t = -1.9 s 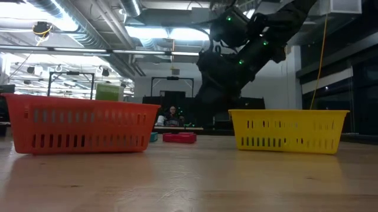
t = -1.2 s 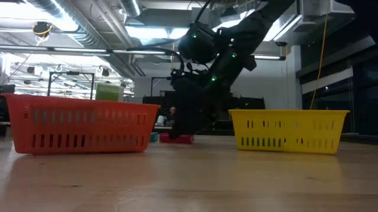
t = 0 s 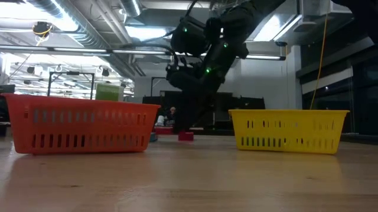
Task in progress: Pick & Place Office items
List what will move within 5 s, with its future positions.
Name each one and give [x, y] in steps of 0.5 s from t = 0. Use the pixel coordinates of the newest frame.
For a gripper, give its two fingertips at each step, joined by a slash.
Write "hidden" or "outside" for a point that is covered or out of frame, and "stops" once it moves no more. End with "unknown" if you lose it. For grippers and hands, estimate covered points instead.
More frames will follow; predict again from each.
red rectangular eraser: [171, 130] [188, 121] [253, 85] [279, 130] [290, 142] stops
red rectangular eraser: [186, 137] [186, 137] [186, 137] [186, 137] [186, 137] [186, 137] [186, 137] [187, 137] [193, 137] [212, 134] [236, 129]
robot's right gripper: [175, 130]/[181, 131] [191, 118]/[196, 121] [253, 77]/[255, 83] [257, 88]/[261, 92] [195, 76]/[217, 88] [182, 113]/[206, 126] [171, 114]/[196, 120] [178, 133]/[203, 137] [183, 134]/[204, 137] [192, 124]/[203, 125] [237, 59]/[248, 61]

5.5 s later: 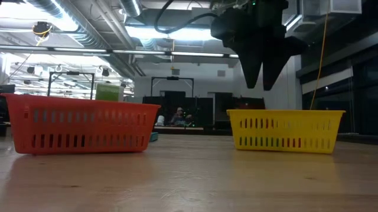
red rectangular eraser: [260, 124] [256, 125] [252, 125] stops
teal eraser: [149, 137] [149, 137] [149, 137] [149, 137] [149, 137] [149, 137] [159, 137] [183, 137] [207, 137] [211, 137] [211, 137]
robot's right gripper: [250, 84]/[266, 87] [218, 74]/[234, 81] [174, 54]/[176, 63] [167, 93]/[158, 84] [170, 122]/[156, 113] [133, 106]/[126, 99] [142, 122]/[136, 117] [173, 137]/[168, 132] [209, 135]/[205, 133] [190, 102]/[201, 105] [195, 109]/[216, 114]

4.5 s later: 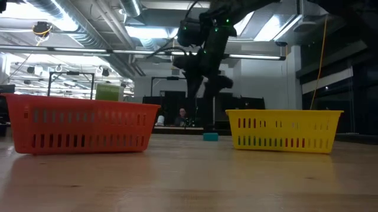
teal eraser: [211, 137] [211, 137] [211, 137] [214, 137] hidden hidden [281, 104] hidden hidden hidden hidden
robot's right gripper: [190, 102]/[201, 105] [195, 109]/[216, 114] [202, 130]/[224, 133] [202, 137]/[225, 139] [214, 139]/[226, 139] [258, 107]/[268, 104] [277, 104]/[291, 106] [281, 98]/[298, 98] [287, 109]/[309, 107] [284, 126]/[310, 127] [293, 136]/[319, 137]

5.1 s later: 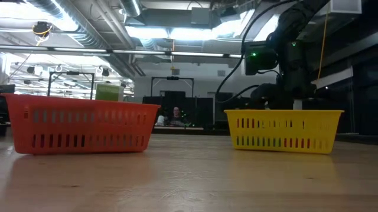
blue block-shaped item: hidden hidden hidden hidden hidden hidden hidden hidden [275, 80] [292, 125] [294, 125]
robot's right gripper: [291, 136]/[317, 137] [259, 125]/[279, 127] [257, 121]/[271, 119] [255, 133]/[270, 131] [251, 125]/[265, 125] [253, 136]/[266, 134] [253, 141]/[264, 138] [248, 133]/[250, 133] [257, 85]/[259, 86] [259, 91]/[272, 97] [204, 33]/[218, 50]

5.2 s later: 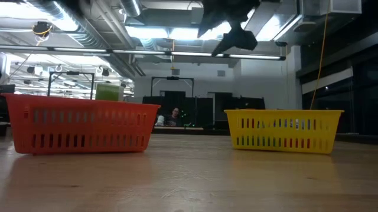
orange-red plastic basket: [81, 125] [81, 125] [81, 125] [81, 125] [104, 126] [114, 126] stops
green and white plug adapter: [110, 98] [110, 98] [110, 98] [110, 98] [122, 96] [136, 96] stops
robot's left gripper: [92, 11]/outside [85, 87]/[89, 83] [98, 121]/[93, 120] [113, 120]/[95, 122] [117, 142]/[98, 146] [155, 127]/[149, 131] [155, 117]/[139, 118] [165, 128]/[146, 132] [181, 140]/[165, 144] [177, 138]/[171, 137] [217, 68]/[213, 59]
robot's right gripper: [197, 33]/[211, 51] [200, 2]/[215, 24] outside/[203, 2] outside outside outside outside outside outside outside outside

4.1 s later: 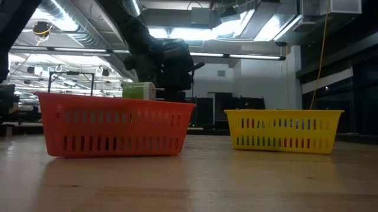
pale pink and white eraser: hidden hidden hidden [257, 58] [264, 106] [266, 125] stops
robot's left gripper: [180, 143]/[164, 145] [182, 127]/[179, 126] [227, 56]/[223, 47] [264, 54]/[264, 44] [267, 75]/[269, 61] [199, 84]/[198, 76] [164, 53]/[164, 40] [134, 41]/[133, 27] [111, 50]/[107, 38] [106, 60]/[102, 52] [106, 60]/[102, 52]

